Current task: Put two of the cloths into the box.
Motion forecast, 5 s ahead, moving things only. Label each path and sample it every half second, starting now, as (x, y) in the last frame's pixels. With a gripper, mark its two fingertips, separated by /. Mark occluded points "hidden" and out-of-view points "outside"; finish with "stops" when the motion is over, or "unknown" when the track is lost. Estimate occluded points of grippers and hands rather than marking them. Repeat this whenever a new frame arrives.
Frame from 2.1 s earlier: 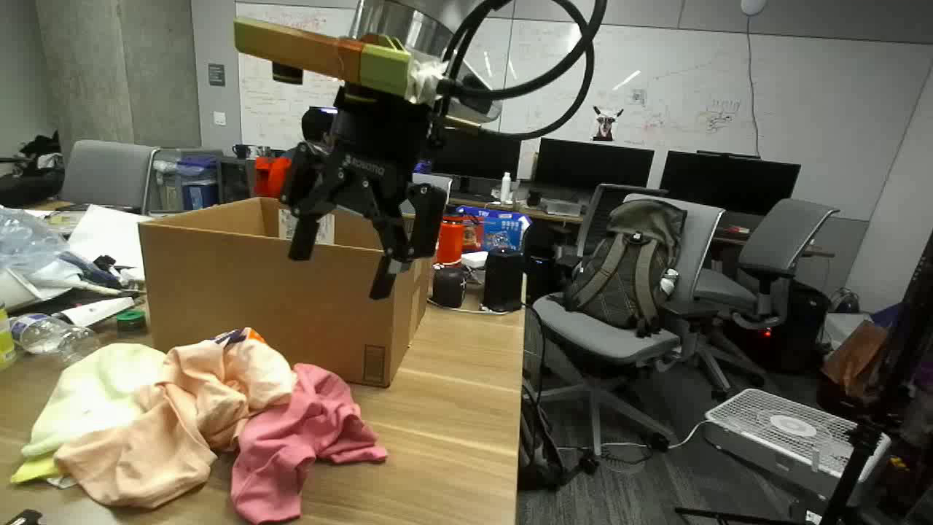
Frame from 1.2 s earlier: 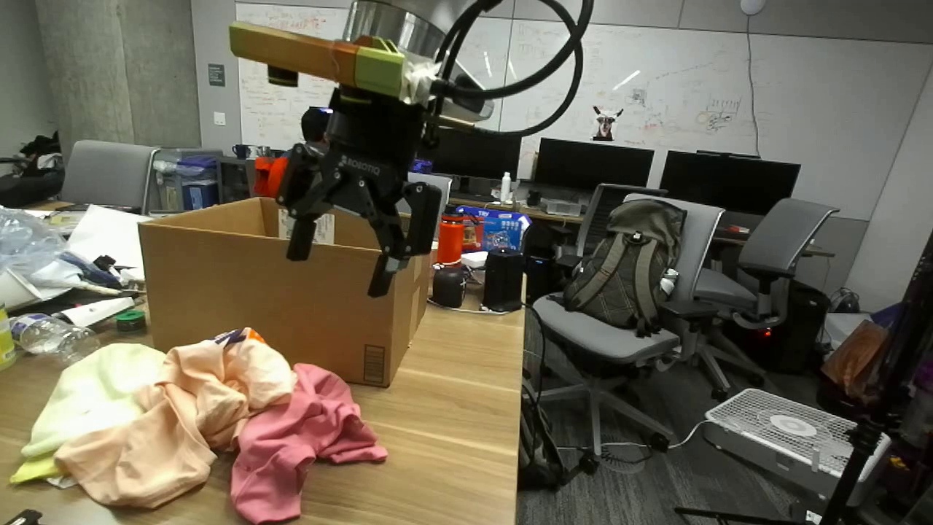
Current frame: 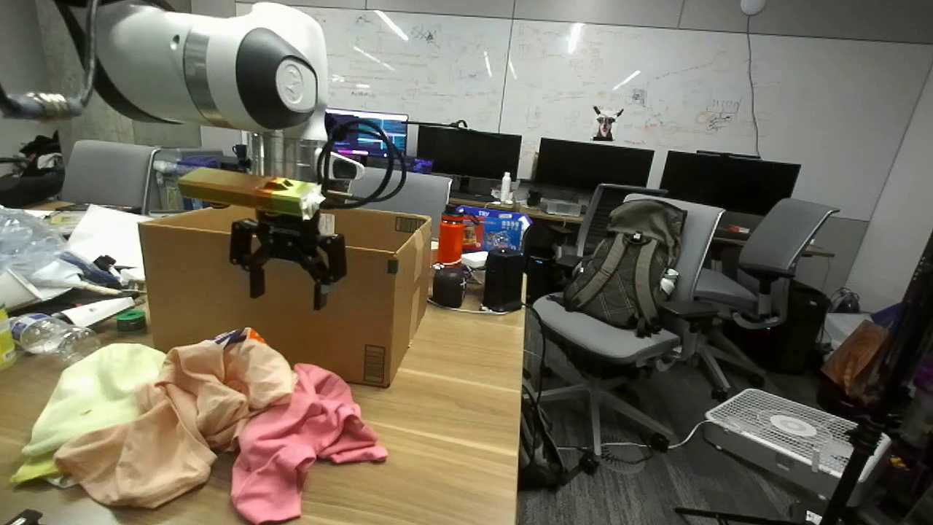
gripper: (318, 307)/(260, 296) (320, 304)/(266, 294) (308, 334)/(253, 324) (286, 331)/(229, 322) (271, 331)/(213, 321) (251, 351)/(188, 341) (244, 374)/(177, 365) (244, 377)/(178, 368) (260, 369)/(197, 364) (262, 389)/(199, 384) (261, 404)/(200, 399)

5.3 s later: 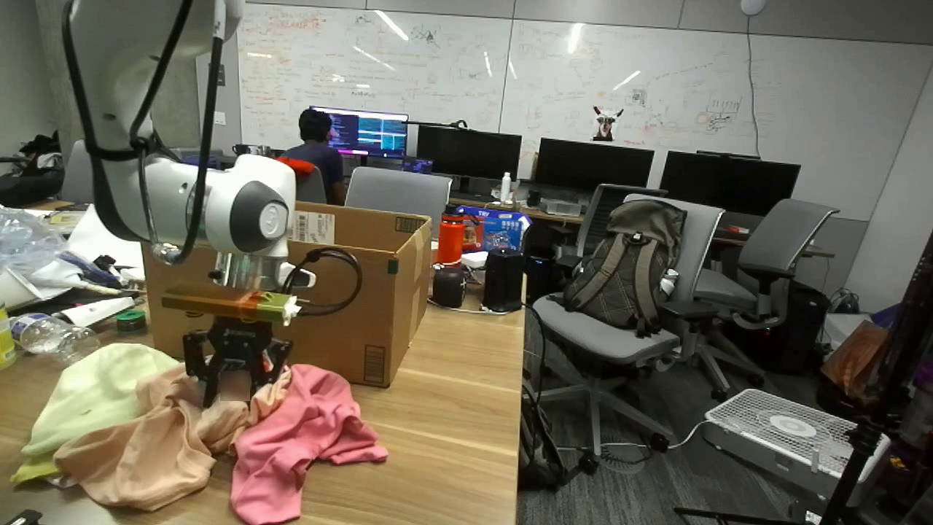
peach cloth: (175, 429) (183, 418) (191, 408) (210, 387) (271, 326) (307, 270) (316, 222) (325, 173) (325, 138) (344, 152) hidden
gripper: (252, 407)/(210, 404) (244, 388)/(238, 388) (263, 345)/(261, 344) (283, 299)/(281, 298) (315, 237)/(313, 237) (339, 168)/(337, 168) (347, 122)/(345, 122) (338, 77)/(336, 77) (330, 43)/(328, 43) (348, 57)/(347, 57) (366, 93)/(365, 93)

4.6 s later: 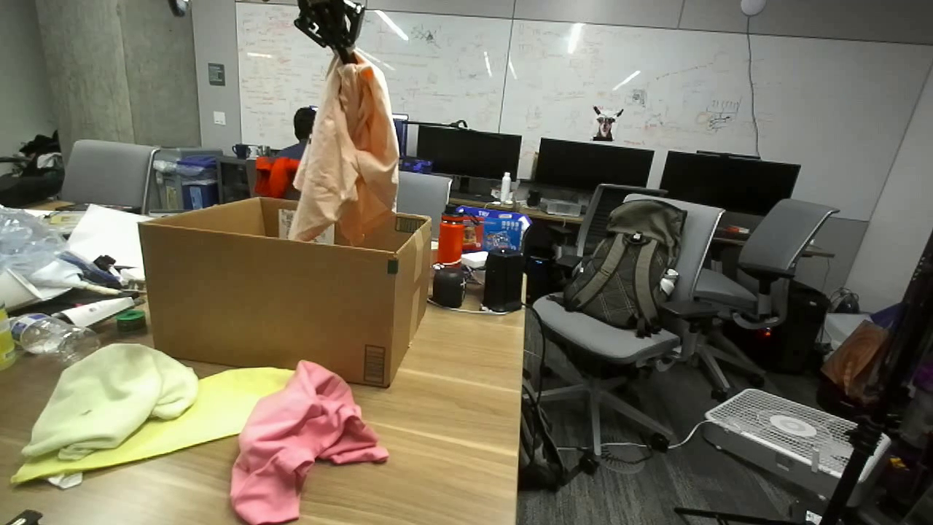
gripper: (354, 67)/(352, 67) (369, 95)/(366, 96) (387, 96)/(364, 100) (392, 103)/(355, 112) (375, 114)/(332, 123) (354, 128)/(303, 136) (335, 158)/(274, 163) (310, 203)/(241, 204) (276, 237)/(202, 238) (249, 257)/(173, 260) (227, 277)/(152, 278)

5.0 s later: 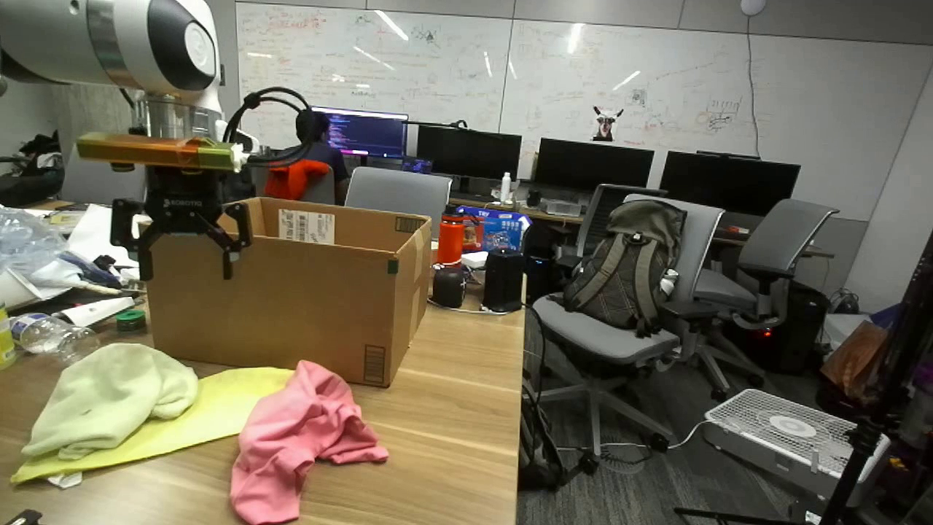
gripper: (227, 277)/(152, 278) (208, 307)/(135, 307) (192, 333)/(119, 336) (174, 341)/(101, 345) (168, 339)/(96, 343) (155, 354)/(81, 359) (142, 370)/(66, 375) (138, 373)/(62, 379) (162, 381)/(91, 386) (169, 389)/(100, 392) (172, 401)/(102, 406)

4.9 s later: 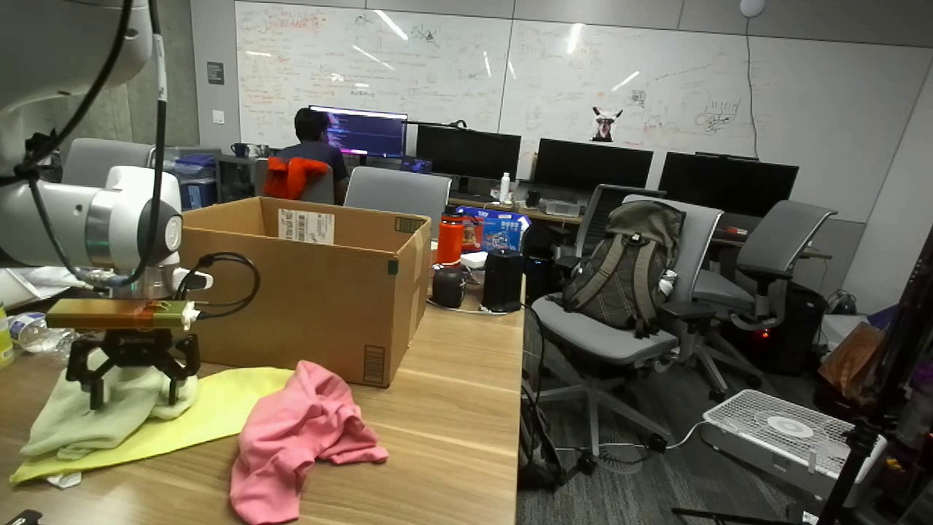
pale green cloth: (109, 403) (111, 403) (113, 402) (126, 387) (149, 364) (172, 334) (187, 285) (216, 225) (250, 176) (279, 149) (305, 156)
gripper: (172, 401)/(102, 405) (161, 408)/(113, 411) (142, 410)/(134, 411) (156, 383)/(150, 384) (182, 331)/(176, 331) (193, 291)/(187, 291) (211, 227)/(206, 226) (247, 166)/(242, 166) (277, 113)/(273, 113) (290, 88)/(286, 89) (314, 95)/(310, 95)

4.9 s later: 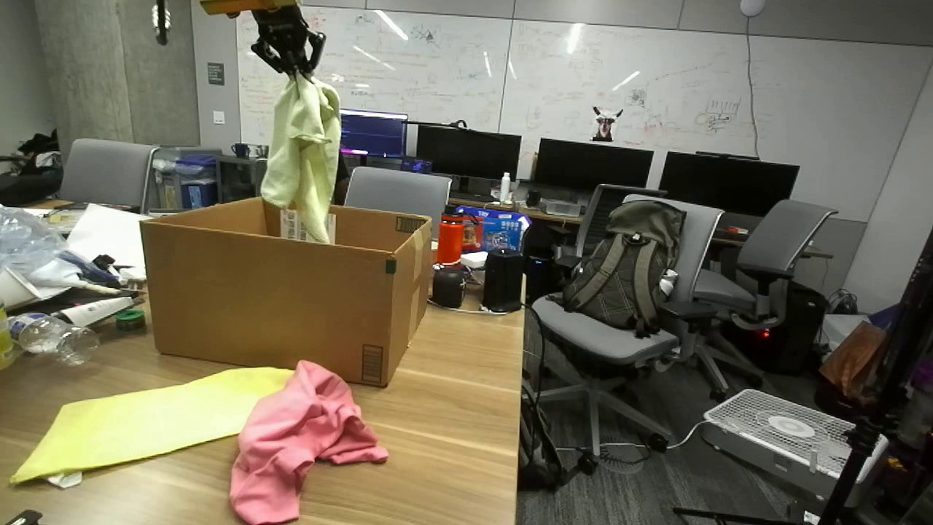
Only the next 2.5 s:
pale green cloth: (303, 155) (317, 168) hidden hidden hidden hidden
gripper: (311, 93)/(307, 93) (331, 105)/(325, 106) (348, 104)/(320, 108) (357, 105)/(318, 112) (369, 109)/(328, 118) (367, 100)/(322, 110)

